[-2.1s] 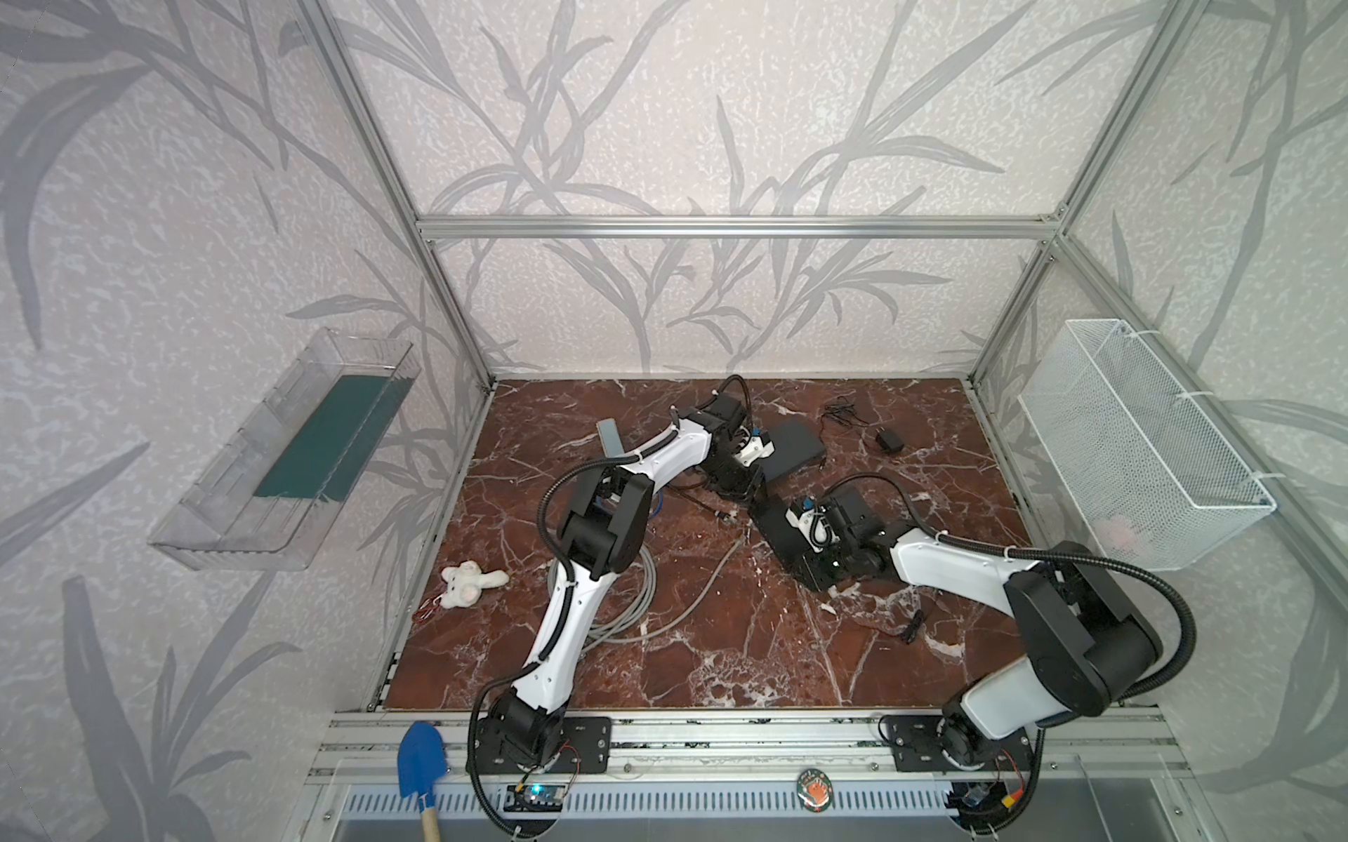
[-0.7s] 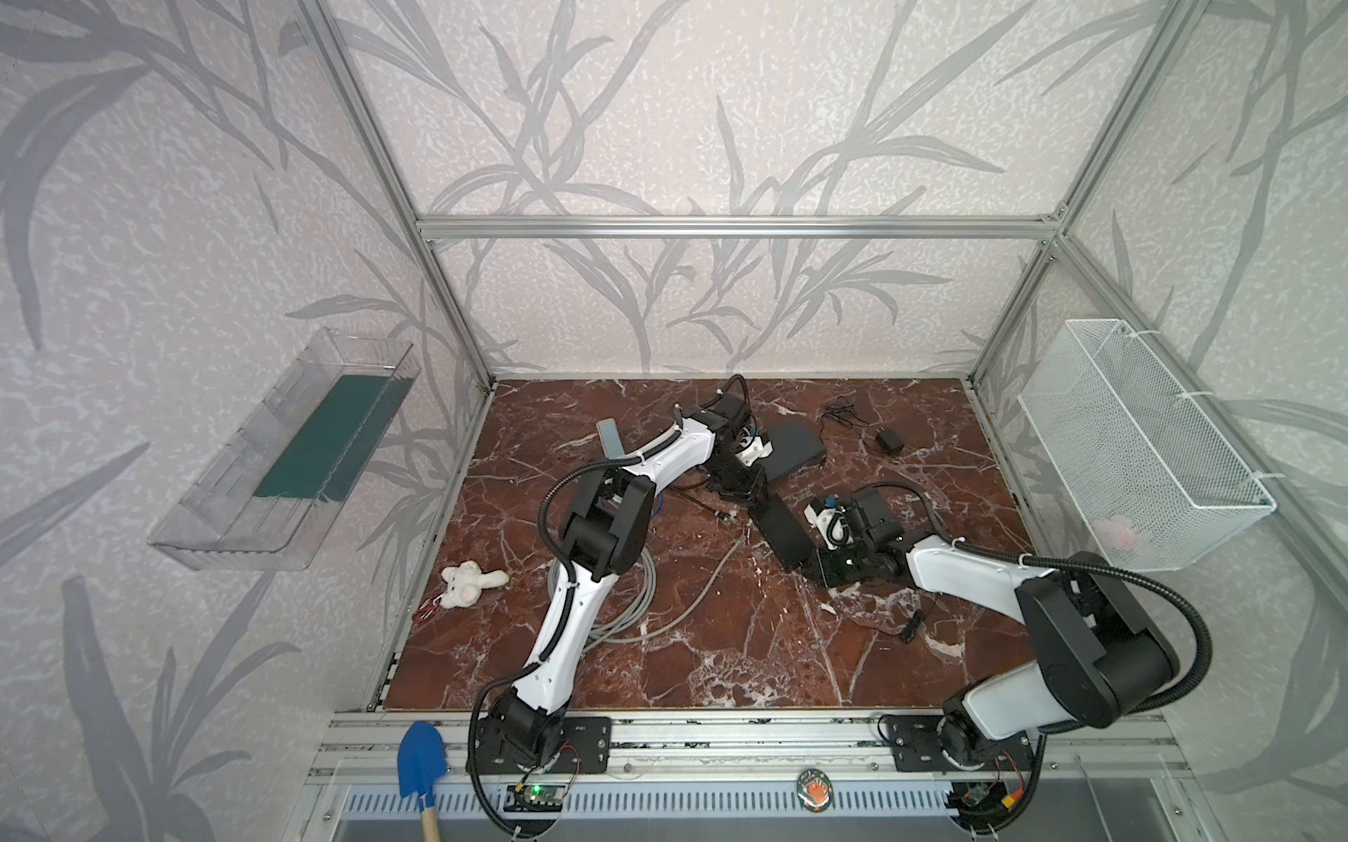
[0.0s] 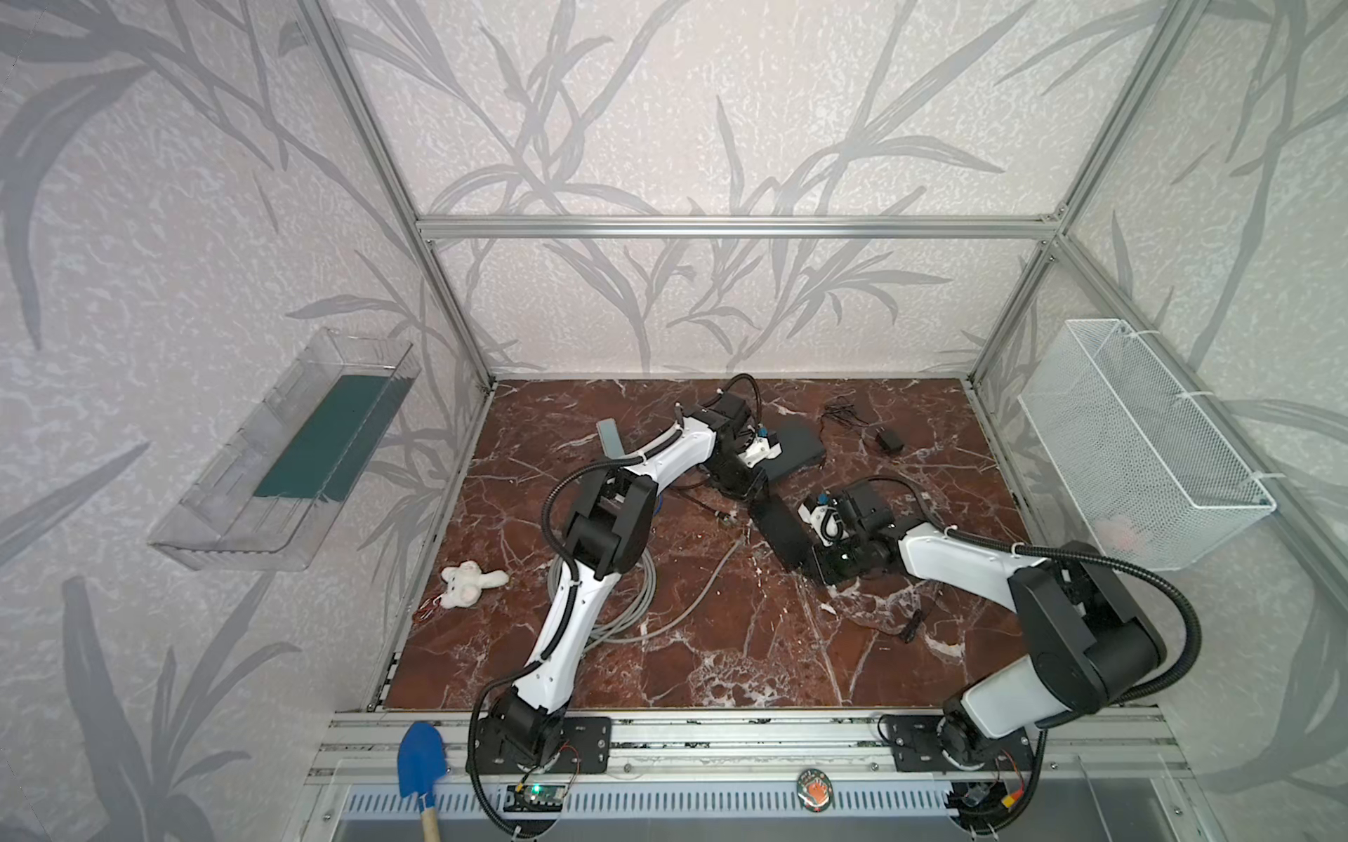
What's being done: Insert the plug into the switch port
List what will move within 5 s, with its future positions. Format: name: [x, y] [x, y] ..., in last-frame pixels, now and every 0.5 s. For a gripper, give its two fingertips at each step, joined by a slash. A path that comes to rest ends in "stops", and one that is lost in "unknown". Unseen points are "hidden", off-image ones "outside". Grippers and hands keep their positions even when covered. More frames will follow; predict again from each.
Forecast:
right gripper: [811, 579]/[798, 558] [809, 576]/[797, 555] [808, 574]/[795, 553] [804, 570]/[793, 549] [799, 564]/[791, 542] [816, 546]/[806, 523] [830, 530]/[818, 508] [823, 540]/[811, 519] [820, 542]/[810, 523] [824, 537]/[815, 518] [828, 533]/[821, 512]

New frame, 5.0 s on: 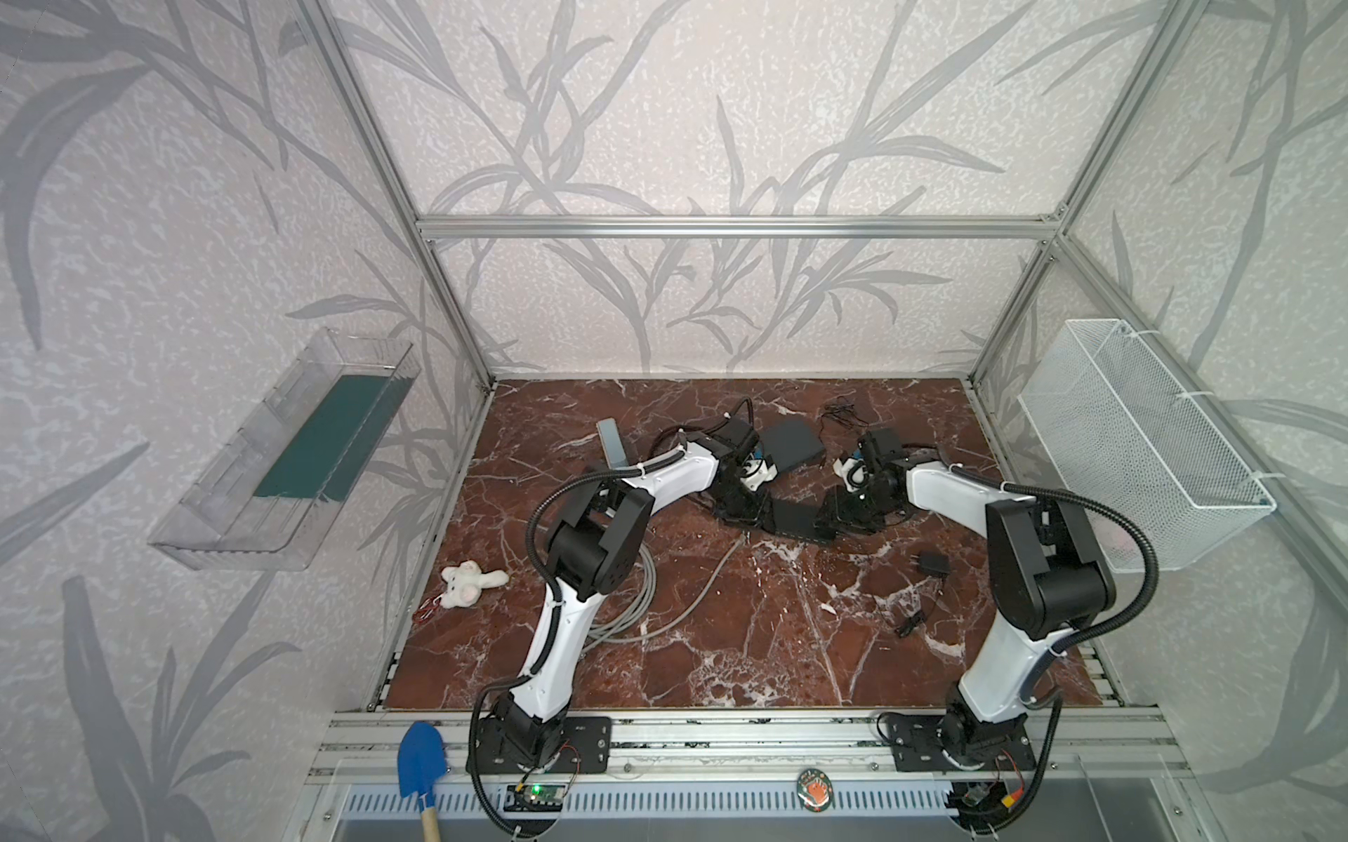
right gripper: [828, 533]/[821, 512] [828, 530]/[820, 510] [828, 528]/[819, 509] [837, 543]/[827, 525] [847, 558]/[834, 540] [849, 566]/[833, 549] [841, 566]/[824, 547] stops

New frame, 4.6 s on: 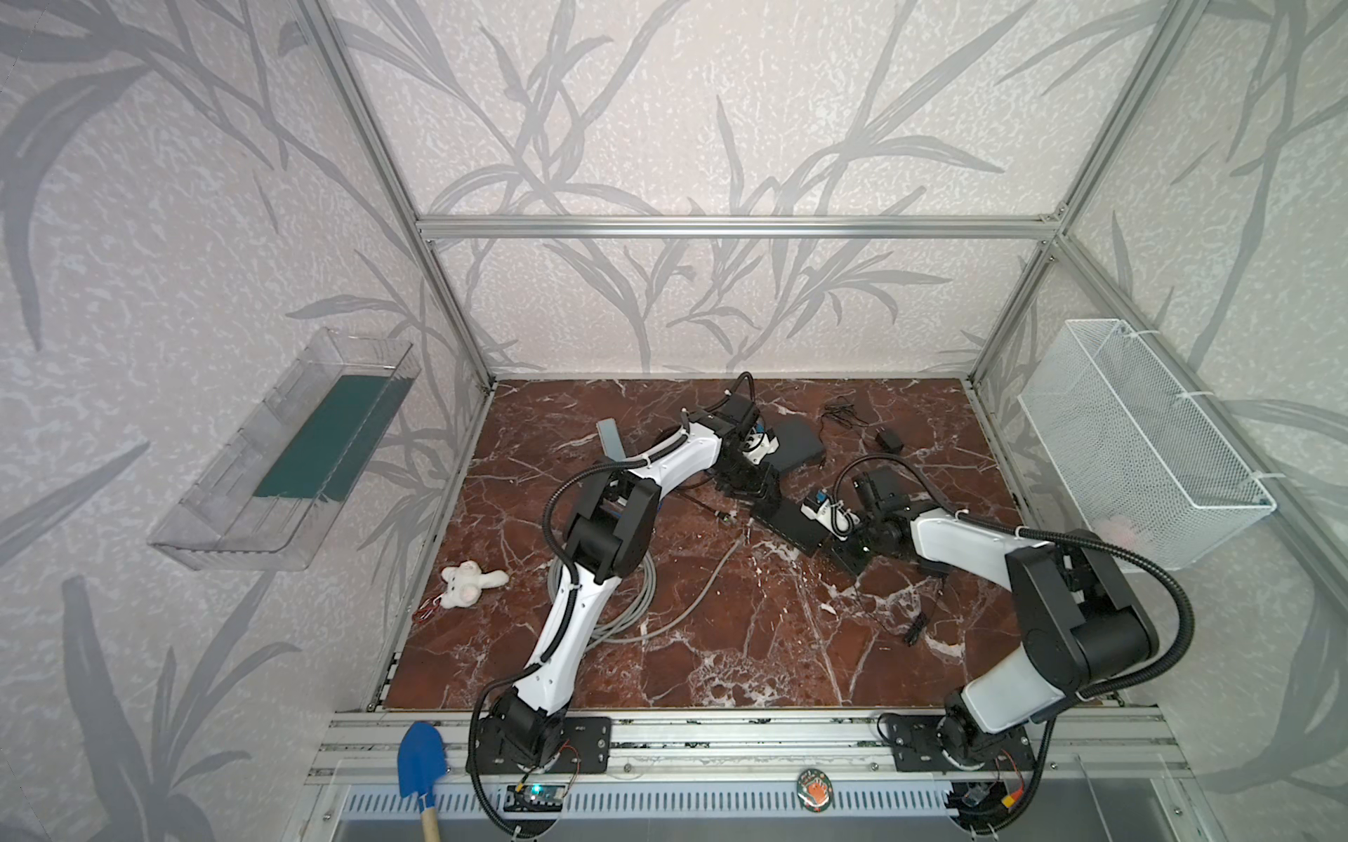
left gripper: [756, 514]/[773, 499] [757, 514]/[774, 499] [758, 514]/[775, 499] [758, 514]/[775, 499] [757, 514]/[774, 499] [730, 521]/[746, 512] [718, 548]/[735, 538] [724, 560]/[738, 549] [741, 573]/[749, 566] [754, 577]/[760, 570] [762, 577]/[768, 570]
right gripper: [836, 566]/[819, 547] [835, 566]/[818, 547] [834, 566]/[817, 547] [833, 565]/[816, 546] [836, 561]/[820, 541] [834, 543]/[821, 522] [831, 534]/[818, 513] [829, 541]/[818, 520] [813, 550]/[805, 529] [797, 552]/[793, 530] [788, 553]/[786, 532]

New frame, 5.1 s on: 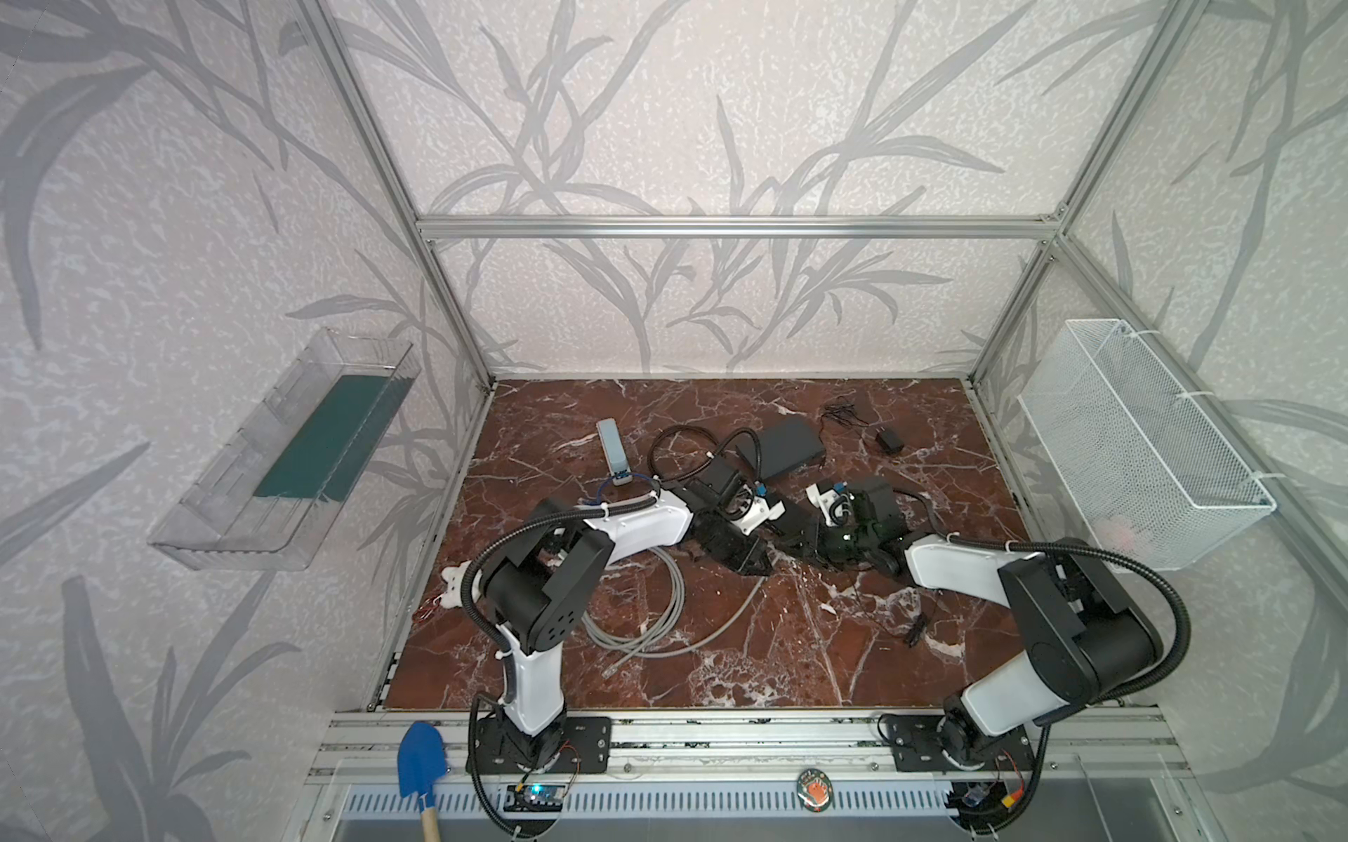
left gripper: [762, 577]/[769, 570] [771, 575]/[777, 568] [779, 589]/[788, 581] [769, 601]/[778, 595] [767, 607]/[775, 601] [757, 588]/[765, 582] [769, 580]/[778, 573] stops
right gripper: [788, 554]/[786, 533] [811, 573]/[800, 552] [828, 581]/[815, 560] [824, 581]/[811, 560] [823, 583]/[809, 562] [830, 575]/[817, 554] [820, 561]/[813, 540] [812, 558]/[806, 537] [808, 560]/[802, 539] [810, 562]/[803, 541] [824, 568]/[813, 547]

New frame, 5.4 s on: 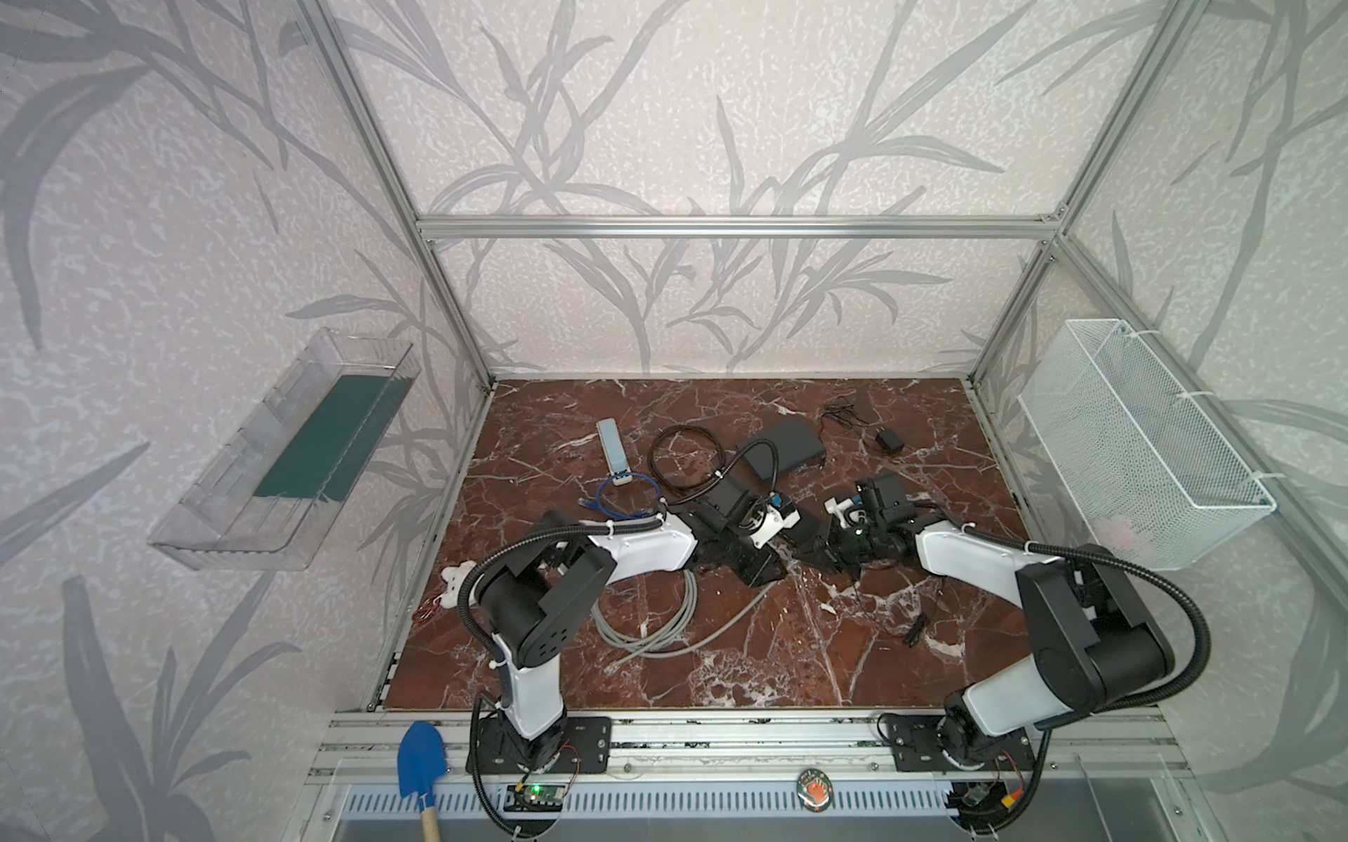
right gripper: [826, 568]/[815, 547] [823, 568]/[813, 547] [823, 568]/[813, 547] [833, 546]/[820, 525] [830, 532]/[819, 511] [826, 532]/[816, 511] [829, 534]/[818, 513] [829, 536]/[819, 515] [829, 539]/[818, 518] [828, 541]/[817, 520] [819, 548]/[809, 527]

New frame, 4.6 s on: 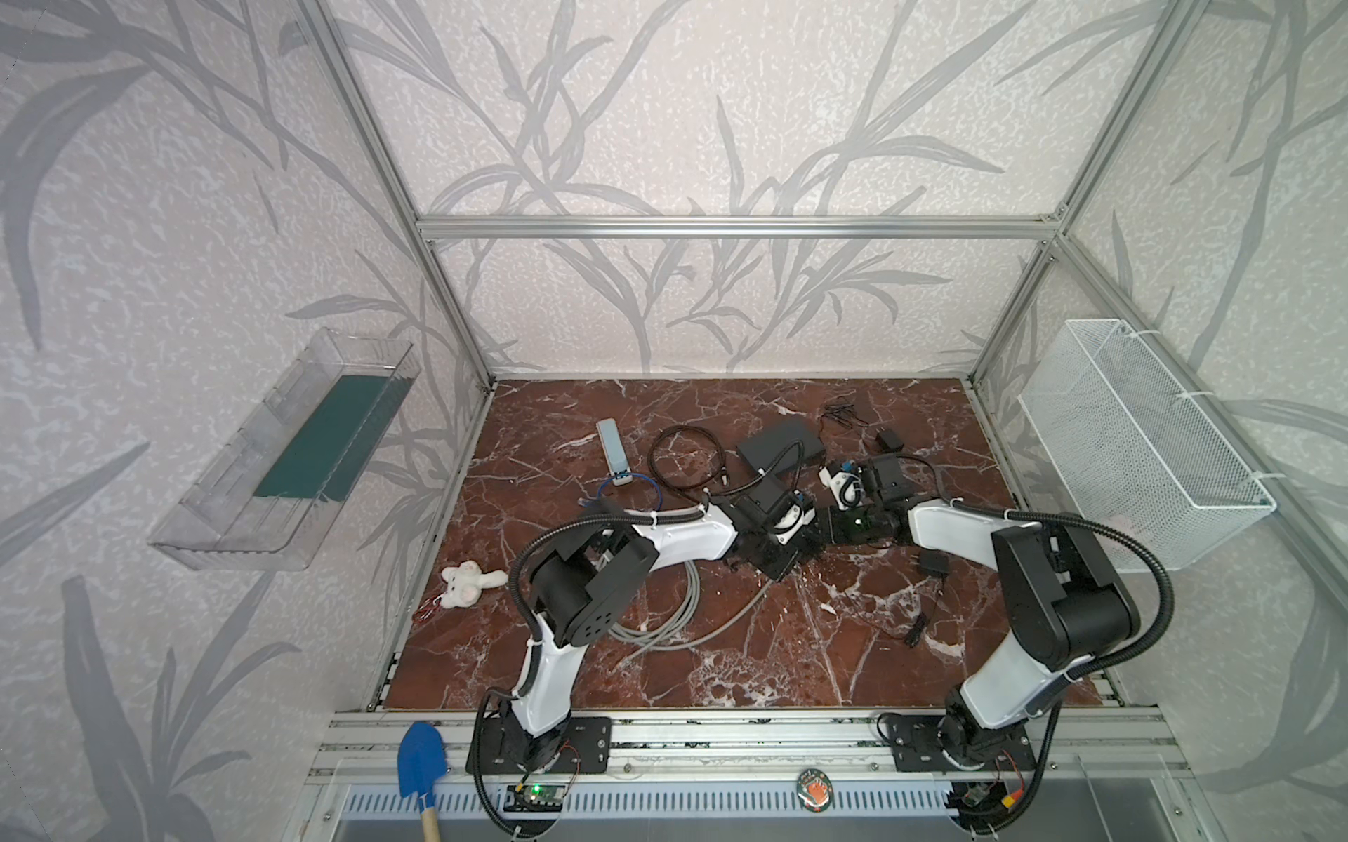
left gripper: [775, 579]/[784, 573] [775, 574]/[788, 565] [775, 571]/[791, 560] [765, 547]/[782, 533] [672, 499]/[692, 496] [604, 483]/[627, 483] [580, 508]/[601, 497] [579, 512]/[600, 499] [581, 516]/[600, 504] [581, 524]/[596, 513] [579, 522]/[592, 512]
right gripper: [823, 543]/[813, 522] [817, 549]/[808, 528] [820, 553]/[812, 532] [843, 552]/[832, 534] [829, 546]/[816, 526] [800, 531]/[791, 512] [789, 523]/[777, 504] [783, 519]/[771, 500] [782, 518]/[769, 499] [784, 522]/[771, 504] [792, 528]/[779, 509]

